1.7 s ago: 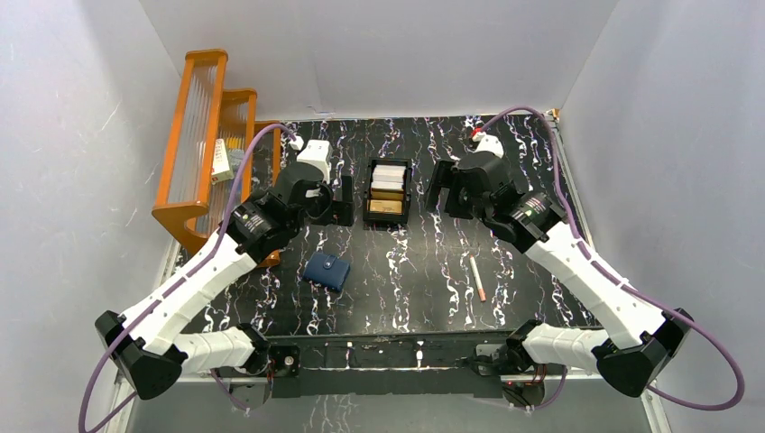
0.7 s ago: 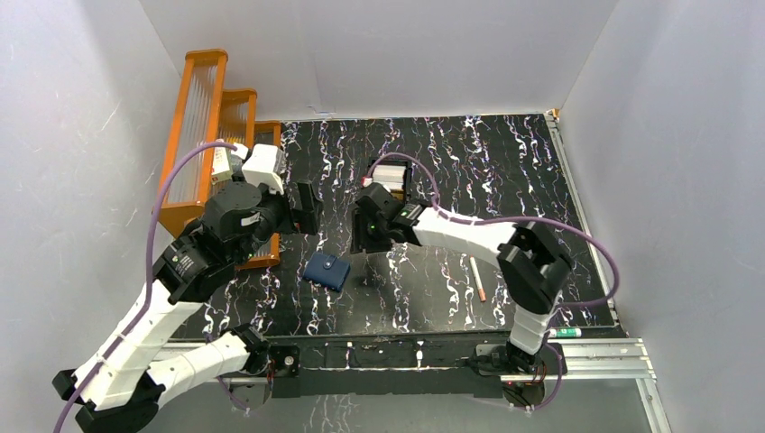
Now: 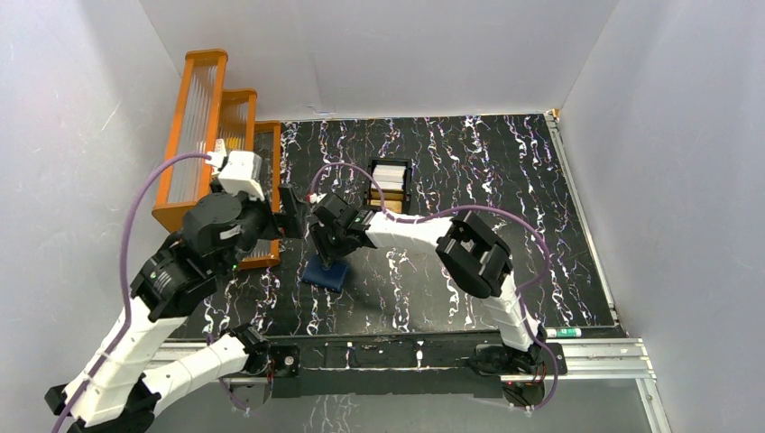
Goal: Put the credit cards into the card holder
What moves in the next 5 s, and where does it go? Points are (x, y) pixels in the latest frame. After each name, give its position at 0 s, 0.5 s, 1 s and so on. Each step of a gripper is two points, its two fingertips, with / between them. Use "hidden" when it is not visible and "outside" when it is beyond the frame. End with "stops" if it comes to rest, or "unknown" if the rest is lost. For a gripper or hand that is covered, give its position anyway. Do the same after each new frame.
blue card holder wallet: (326, 272) (337, 278) (351, 284) (368, 289) (383, 286) (393, 282) (390, 284) (387, 286) (384, 289) (384, 286) (387, 277)
robot's left gripper: (263, 198)/(306, 201) (249, 199)/(293, 199) (301, 229)/(335, 231) (327, 249)/(354, 250) (345, 265)/(366, 265) (359, 275)/(382, 275) (365, 273)/(388, 273) (361, 285)/(379, 284) (365, 286)/(375, 285) (368, 284)/(369, 284) (374, 269)/(376, 269)
robot's right gripper: (322, 262)/(333, 256) (328, 262)/(330, 261) (391, 271)/(391, 271) (384, 265)/(384, 265) (402, 267)/(402, 267) (410, 272)/(410, 272) (398, 267)/(398, 267) (400, 271)/(400, 271) (405, 275)/(405, 275) (409, 278)/(410, 278) (407, 246)/(417, 250)

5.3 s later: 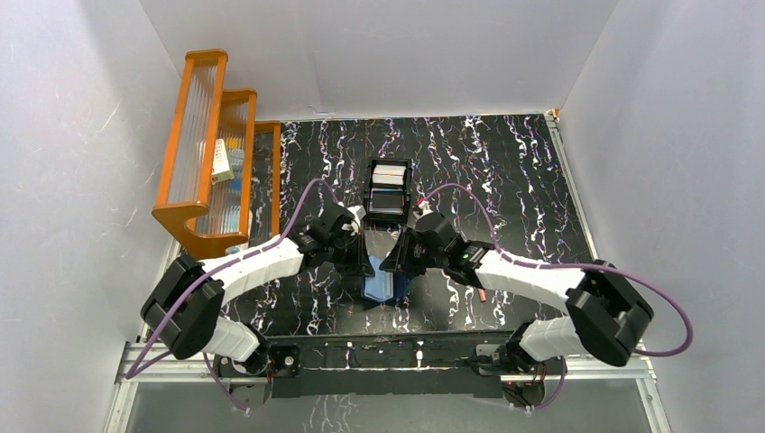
robot's left gripper: (372, 274)/(374, 274) (365, 283)/(370, 282) (365, 284)/(367, 284) (361, 285)/(362, 285) stops
robot's right gripper: (381, 266)/(385, 267) (400, 278)/(403, 278) (401, 279)/(404, 279) (389, 253)/(398, 252) (394, 198)/(404, 190) (384, 191)/(392, 177) (387, 185)/(392, 176) (388, 180)/(392, 173) (392, 176)/(393, 174) (393, 175)/(393, 175) (391, 168)/(391, 168)

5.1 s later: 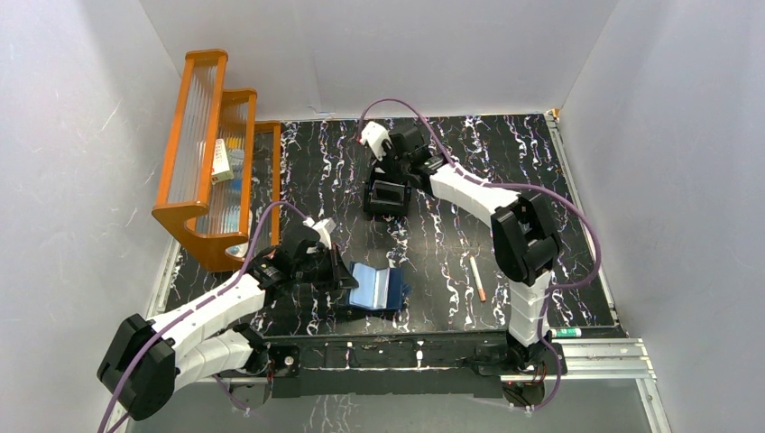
black credit card: hidden (392, 186) (396, 242) (386, 271) (388, 276) (389, 280) stops
robot's left gripper: (356, 283)/(357, 283) (360, 278)/(362, 277) (368, 273)/(369, 272) (363, 276)/(369, 274) (358, 281)/(359, 280) (356, 284)/(357, 283) (356, 284)/(357, 284) (357, 285)/(359, 284) stops
robot's right gripper: (391, 168)/(391, 168) (400, 186)/(400, 186) (400, 254)/(400, 254) (392, 273)/(392, 273) (393, 277)/(393, 277) (395, 279)/(395, 279) (390, 278)/(390, 278) (389, 278)/(389, 278) (390, 278)/(390, 278) (392, 274)/(396, 276) (394, 277)/(399, 279)

